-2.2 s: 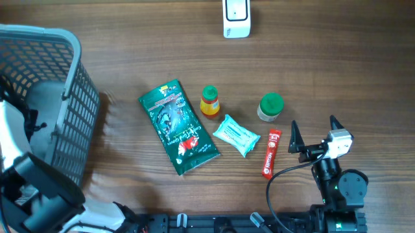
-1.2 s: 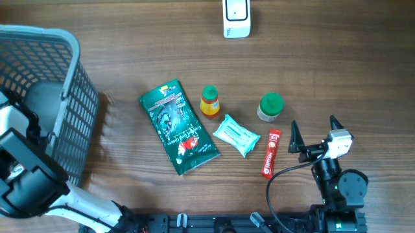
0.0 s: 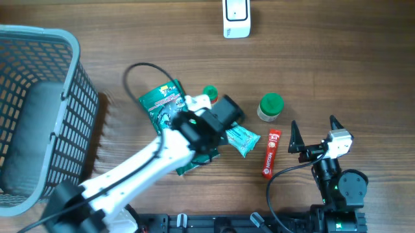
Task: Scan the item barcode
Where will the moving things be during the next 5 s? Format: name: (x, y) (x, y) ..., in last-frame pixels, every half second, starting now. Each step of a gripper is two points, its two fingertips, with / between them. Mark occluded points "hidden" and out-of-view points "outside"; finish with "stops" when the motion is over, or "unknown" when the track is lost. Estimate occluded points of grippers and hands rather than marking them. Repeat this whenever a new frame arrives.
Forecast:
small red and white packet: hidden hidden hidden (218, 146) (218, 146) (218, 146) (218, 146) (218, 146) (219, 146) (219, 146) (203, 159)
left gripper: (224, 133)/(228, 138) (218, 137)/(224, 151) (149, 69)/(175, 76) (81, 6)/(127, 4) (83, 25)/(132, 18) outside outside outside outside outside outside
right gripper: (294, 120)/(332, 116) (294, 120)/(332, 116) (294, 120)/(332, 116) (294, 120)/(331, 116) (292, 120)/(317, 119) (279, 131)/(282, 129) (267, 143)/(269, 140) (268, 136)/(271, 134) (246, 141)/(248, 138) (224, 146)/(226, 142) (210, 157)/(212, 153)

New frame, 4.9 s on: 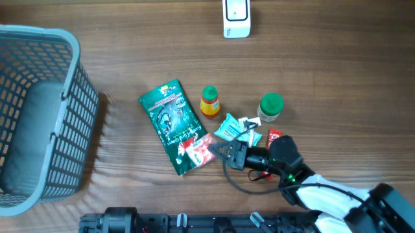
small red and white packet: (202, 150) (209, 194) (213, 192) (216, 179) (245, 150) (274, 122) (267, 88) (247, 87) (247, 75) (245, 38) (233, 13)
right gripper: (209, 149)/(211, 146) (216, 189)/(218, 179) (220, 186)/(223, 176) (222, 173)/(226, 164) (252, 148)/(255, 141) (281, 122)/(283, 119) (273, 89)/(276, 86) (254, 88)/(256, 85) (254, 78)/(255, 74) (251, 45)/(253, 41) (239, 21)/(242, 16)

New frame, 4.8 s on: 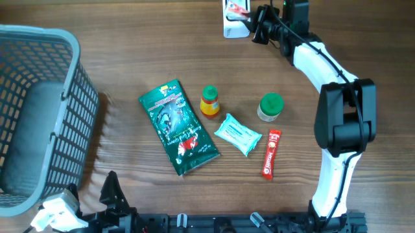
small red and white packet: (237, 11) (226, 17) hidden hidden hidden hidden hidden hidden hidden hidden hidden
right gripper: (243, 19)/(246, 14) (232, 25)/(235, 19) outside outside outside outside (294, 44)/(307, 26) (268, 81)/(301, 72) (254, 105)/(293, 101) (255, 104)/(289, 102) (253, 97)/(294, 96)

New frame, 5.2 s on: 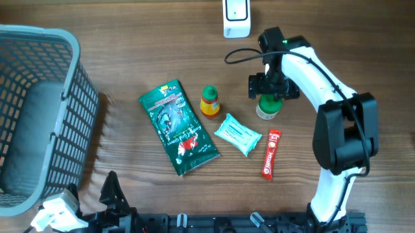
white jar with green lid: (269, 106) (268, 106) (265, 109) (248, 132) (232, 153) (226, 154) (223, 152) (224, 155) (246, 129) (252, 61) (250, 9)
right gripper: (252, 95)/(296, 95) (250, 104)/(290, 111) (253, 105)/(283, 113) (236, 126)/(266, 134) (219, 146)/(251, 154) (214, 145)/(245, 155) (211, 142)/(241, 154) (210, 147)/(242, 158) (233, 121)/(262, 132) (242, 62)/(260, 61) (238, 15)/(247, 3)

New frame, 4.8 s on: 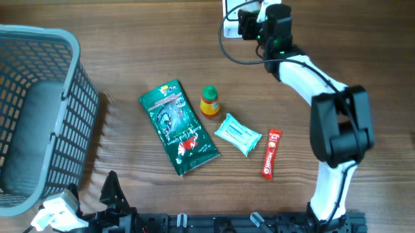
red stick sachet: (271, 153) (271, 153) (271, 153) (271, 153) (271, 153) (271, 153) (271, 153) (271, 153) (271, 153) (260, 160) (252, 159)
right gripper: (242, 17)/(252, 4) (229, 10)/(239, 1) outside outside outside outside (270, 97)/(307, 121) (255, 146)/(287, 153) (257, 148)/(278, 153) (256, 153)/(264, 155) (249, 151)/(256, 150)

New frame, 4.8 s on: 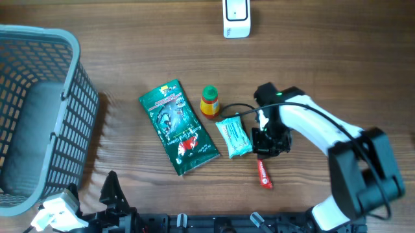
red stick sachet: (261, 166) (234, 146) (211, 131) (215, 131) (227, 147) (236, 166) (239, 176) (238, 148) (239, 112) (245, 94) (249, 92)
right gripper: (257, 155)/(264, 156) (233, 143)/(239, 140) (215, 134)/(223, 124) (221, 134)/(231, 121) (237, 150)/(242, 138) (251, 168)/(251, 158) (257, 177)/(253, 168) (245, 152)/(247, 145) (248, 115)/(249, 107) (248, 99)/(246, 90) (249, 98)/(248, 90)

